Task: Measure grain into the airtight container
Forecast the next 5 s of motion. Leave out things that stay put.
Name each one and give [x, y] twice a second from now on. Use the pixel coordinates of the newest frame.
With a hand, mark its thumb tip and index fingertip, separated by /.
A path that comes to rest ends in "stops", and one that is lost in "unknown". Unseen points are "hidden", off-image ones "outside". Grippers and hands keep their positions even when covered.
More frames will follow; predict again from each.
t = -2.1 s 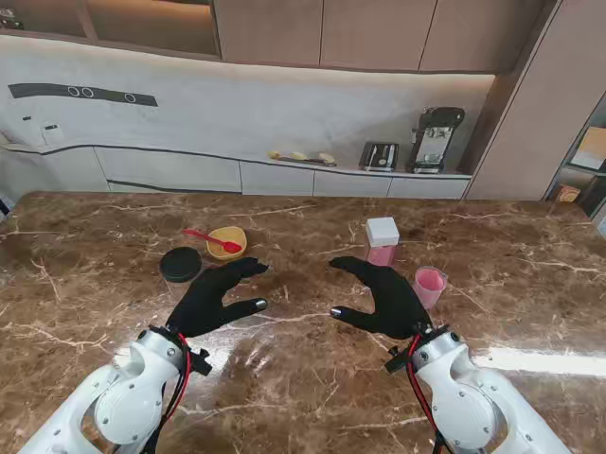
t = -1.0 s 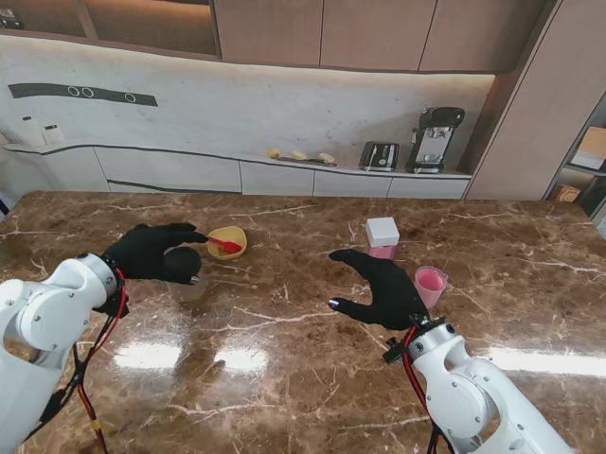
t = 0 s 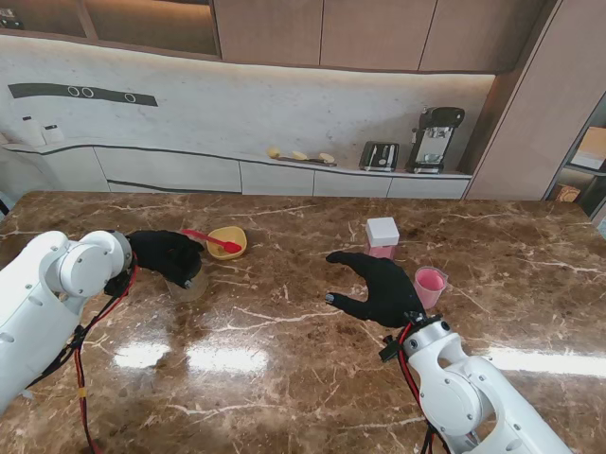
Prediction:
clear jar of grain: [185, 278] [184, 280] [186, 285] [207, 297] [258, 317] [296, 328] [312, 333] stops
round black lid: [180, 264] [179, 266] [182, 270] [204, 283] [257, 305] [295, 318] [312, 322] stops
left hand: [188, 285]/[203, 249] [183, 288]/[203, 254] [188, 292]/[205, 258] [212, 305]/[227, 271] [267, 327]/[280, 290] [307, 342]/[320, 305] [320, 346]/[336, 310] [319, 336]/[328, 292] [297, 341]/[305, 283] [281, 359]/[290, 294] [294, 362]/[299, 299]
right hand: [327, 298]/[326, 258] [327, 297]/[327, 258] [326, 298]/[326, 260] [327, 299]/[327, 261] [332, 296]/[333, 258] [342, 296]/[344, 258] [347, 297]/[349, 260] [344, 303]/[347, 263] [329, 318]/[331, 269] [313, 337]/[311, 279] [308, 349]/[300, 289]

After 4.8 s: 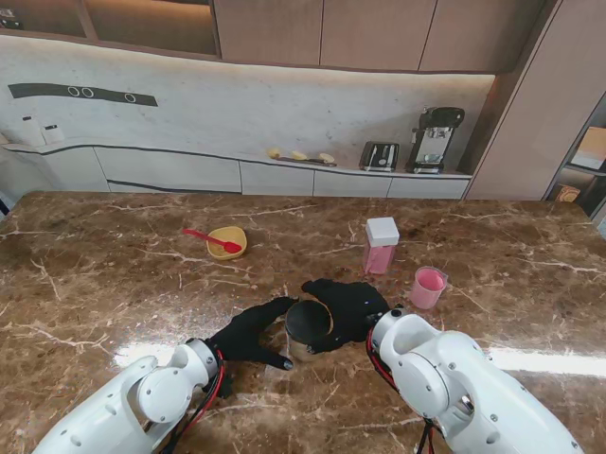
left hand: [290, 365]/[297, 300] [301, 357]/[303, 296] [305, 357]/[304, 297] stops
right hand: [310, 349]/[302, 287] [304, 348]/[295, 293] [312, 350]/[292, 297] [319, 352]/[288, 300] [307, 354]/[288, 294] [304, 352]/[280, 289] [309, 350]/[278, 291] [312, 348]/[282, 294] [315, 346]/[286, 297] [306, 355]/[285, 295] [297, 347]/[289, 294]

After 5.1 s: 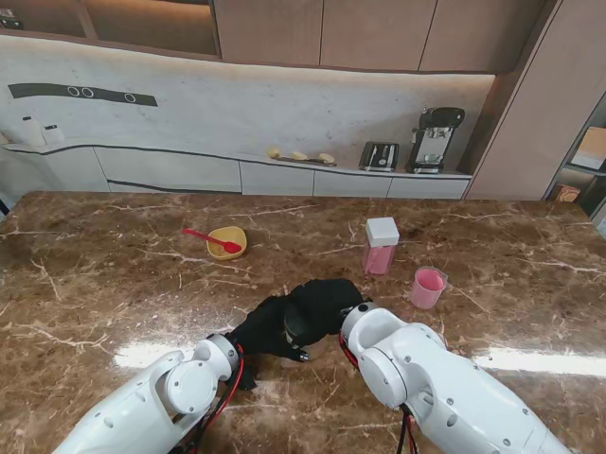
right hand: [295, 345]/[290, 294] [297, 345]/[291, 293] [316, 349]/[287, 301] [311, 357]/[284, 300] [299, 354]/[293, 297] [312, 351]/[288, 300] [306, 350]/[292, 291] [314, 350]/[291, 298] [320, 349]/[288, 301] [319, 350]/[284, 299] [309, 354]/[283, 293]

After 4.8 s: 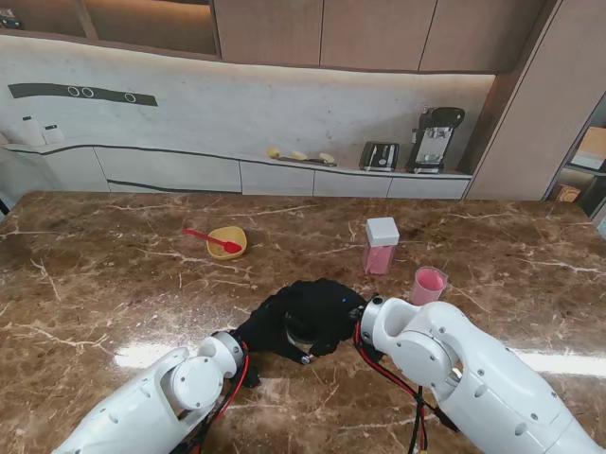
round black lid: [309, 321] [308, 321] [308, 319] [306, 316] [342, 318] [378, 330] [388, 345] [385, 348] stops
right hand: [312, 354]/[279, 292] [302, 354]/[290, 296] [311, 350]/[286, 299] [314, 346]/[282, 298] [349, 349]/[315, 300] [382, 360]/[351, 309] [389, 375]/[363, 324] [386, 378]/[362, 324] [370, 371]/[359, 315] [358, 365]/[357, 307] [356, 359]/[356, 302]

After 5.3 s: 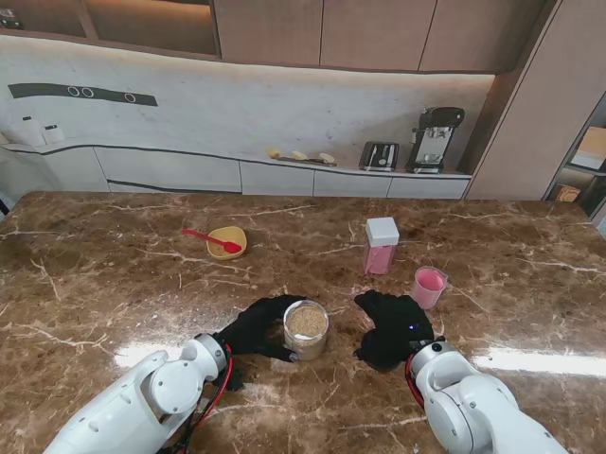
left hand: [295, 357]/[306, 298] [264, 342]/[274, 285] [239, 301]/[251, 266] [219, 263]/[227, 242] [210, 250]/[214, 238] [208, 248]/[212, 237] [212, 243]/[217, 234] [216, 245]/[222, 235] [217, 250]/[224, 237] stops
right hand: [355, 355]/[355, 299] [358, 343]/[357, 288] [346, 323]/[347, 272] [336, 312]/[341, 260] [337, 304]/[343, 252] [340, 300]/[346, 249] [344, 299]/[350, 248] [348, 297]/[353, 247] stops

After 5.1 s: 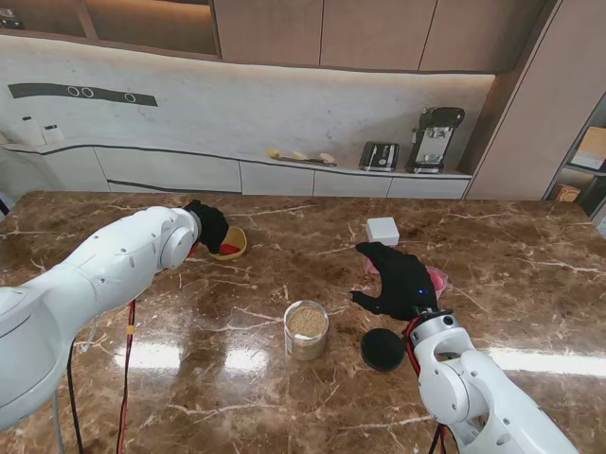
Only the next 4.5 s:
red measuring spoon: [213, 245] [212, 247] [213, 247] [214, 245] [213, 244] [216, 243] [218, 230] [222, 217] [249, 236] [270, 252]
left hand: [215, 252]/[225, 236] [214, 252]/[225, 236] [216, 250]/[226, 235] [217, 248]/[227, 234] [215, 248]/[226, 235] [218, 247]/[227, 236] [220, 235]/[227, 224] [224, 223]/[229, 213] [251, 241]/[255, 231] [271, 258]/[274, 247]

